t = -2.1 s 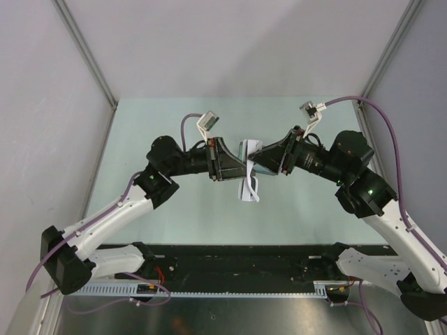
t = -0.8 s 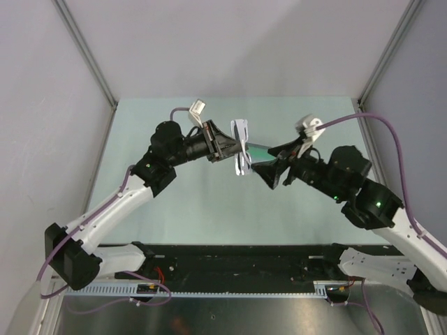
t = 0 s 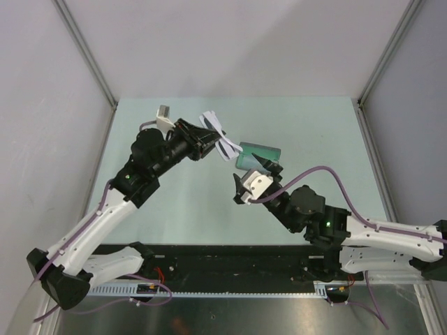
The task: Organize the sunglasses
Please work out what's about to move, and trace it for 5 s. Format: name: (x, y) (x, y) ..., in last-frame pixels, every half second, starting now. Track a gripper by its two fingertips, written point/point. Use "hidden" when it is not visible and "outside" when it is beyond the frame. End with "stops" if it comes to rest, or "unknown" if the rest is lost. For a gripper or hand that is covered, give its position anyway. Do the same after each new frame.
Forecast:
robot's left gripper: (222, 135)/(223, 132) (218, 136)/(219, 132) (217, 135)/(218, 132) (214, 133)/(215, 129) (214, 133)/(215, 130) (217, 133)/(219, 130) (220, 133)/(223, 133) (218, 139)/(219, 142) (222, 139)/(223, 142) stops
robot's right gripper: (234, 173)/(251, 154) (223, 166)/(239, 145) (223, 166)/(233, 153) (217, 169)/(228, 152) (219, 165)/(236, 145) (239, 143)/(260, 124) (241, 148)/(247, 140) (236, 154)/(236, 148) (231, 156)/(230, 150) (228, 154)/(228, 153) (228, 152)/(228, 152)

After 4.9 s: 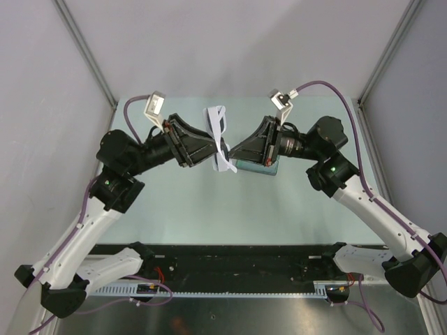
white sunglasses: (219, 139) (225, 129) (228, 124) (221, 131) (221, 131) (228, 131) (225, 135) (219, 137) (217, 136) (213, 136) (202, 143)
robot's left gripper: (223, 138)/(225, 143) (222, 138)/(226, 145) (213, 143)/(218, 158) (222, 131)/(229, 142) (219, 129)/(227, 141) (194, 116)/(202, 131) (206, 125)/(207, 136) (212, 127)/(212, 130) (212, 128)/(212, 128) (209, 127)/(209, 127) (195, 137)/(195, 137)
robot's right gripper: (228, 152)/(228, 152) (230, 149)/(230, 149) (237, 138)/(237, 138) (227, 148)/(227, 148) (228, 147)/(228, 147) (240, 142)/(240, 142) (237, 149)/(237, 149) (228, 151)/(228, 151) (227, 151)/(227, 151) (234, 142)/(236, 138) (220, 164)/(234, 148)

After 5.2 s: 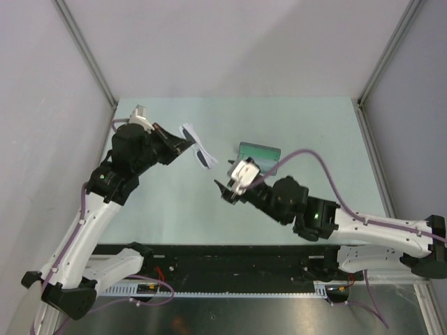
robot's left gripper: (191, 142)/(191, 142) (184, 143)/(184, 143) stops
robot's right gripper: (215, 178)/(228, 161) (200, 188)/(206, 177) (202, 174)/(207, 168) (202, 176)/(206, 170) (199, 174)/(203, 168) (201, 168)/(205, 162) (202, 166)/(205, 162) (200, 168)/(202, 163) (199, 169)/(202, 164) (199, 164)/(202, 159) (201, 158)/(201, 158)

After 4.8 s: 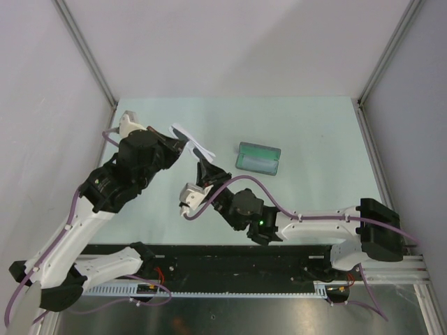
white sunglasses: (192, 143) (191, 143) (195, 142) (225, 117) (253, 116) (253, 134) (255, 144) (256, 154) (256, 160) stops
robot's left gripper: (184, 141)/(184, 141) (184, 141)/(184, 141) (180, 144)/(188, 135) (164, 148)/(179, 133) (172, 127)/(193, 118) (191, 126)/(210, 119) (205, 132)/(220, 128) (215, 130)/(224, 130) (220, 134)/(228, 134) (232, 147)/(240, 147) (230, 148)/(239, 147)
robot's right gripper: (199, 161)/(201, 159) (201, 158)/(201, 158) (202, 157)/(202, 157) (227, 135)/(227, 135) (262, 127)/(262, 127) (267, 139)/(267, 139) (272, 147)/(272, 147) (267, 151)/(267, 151) (268, 159)/(268, 159) stops

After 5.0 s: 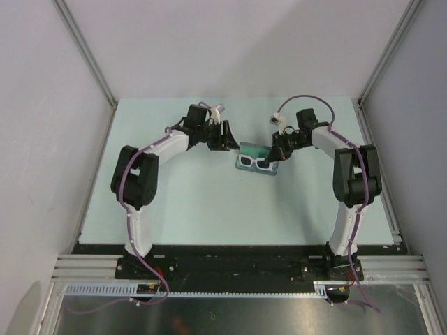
white sunglasses: (256, 163) (255, 163) (255, 161) (256, 160) (252, 165) (252, 165) (252, 165) (252, 165) (252, 165) (253, 162) (258, 148)
robot's left gripper: (230, 149)/(239, 148) (231, 150)/(240, 149) (230, 153)/(239, 152) (233, 152)/(243, 151) (231, 155)/(242, 153) (218, 158)/(229, 156) (207, 159)/(218, 155) (205, 161)/(216, 157) (205, 161)/(215, 157) (205, 161)/(215, 157) (214, 160)/(227, 155)
robot's right gripper: (266, 161)/(266, 161) (266, 163)/(266, 163) (266, 163)/(267, 162) (263, 161)/(264, 161) (261, 159)/(262, 158) (246, 160)/(251, 156) (252, 156)/(255, 152) (250, 162)/(253, 157) (253, 164)/(257, 160) (256, 161)/(256, 161) (258, 150)/(258, 150)

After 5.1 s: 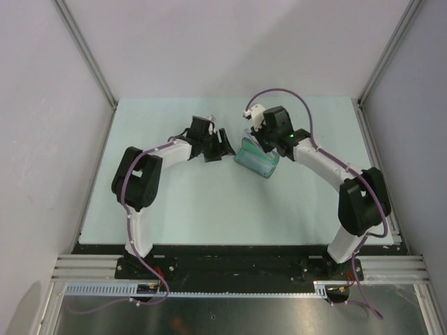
white sunglasses: (260, 144) (265, 136) (268, 138) (264, 141) (256, 154) (242, 180) (241, 181) stops
green glasses case: (257, 158) (257, 158) (258, 156) (255, 156) (249, 169) (245, 176) stops
robot's left gripper: (222, 159)/(235, 154) (229, 161)/(237, 158) (237, 158)/(237, 158) (236, 160)/(236, 160) (228, 168)/(228, 168) (224, 172)/(224, 172) (223, 173)/(224, 173) (219, 172)/(225, 174) (214, 163)/(221, 165) (207, 159)/(215, 161) (204, 158)/(211, 159)
robot's right gripper: (261, 143)/(261, 142) (267, 134)/(267, 134) (270, 136)/(270, 136) (266, 139)/(266, 138) (254, 155)/(254, 155) (241, 181)/(241, 180) (241, 184)/(241, 184) (244, 180)/(244, 180) (242, 179)/(242, 179) (241, 179)/(241, 179) (239, 182)/(239, 181)

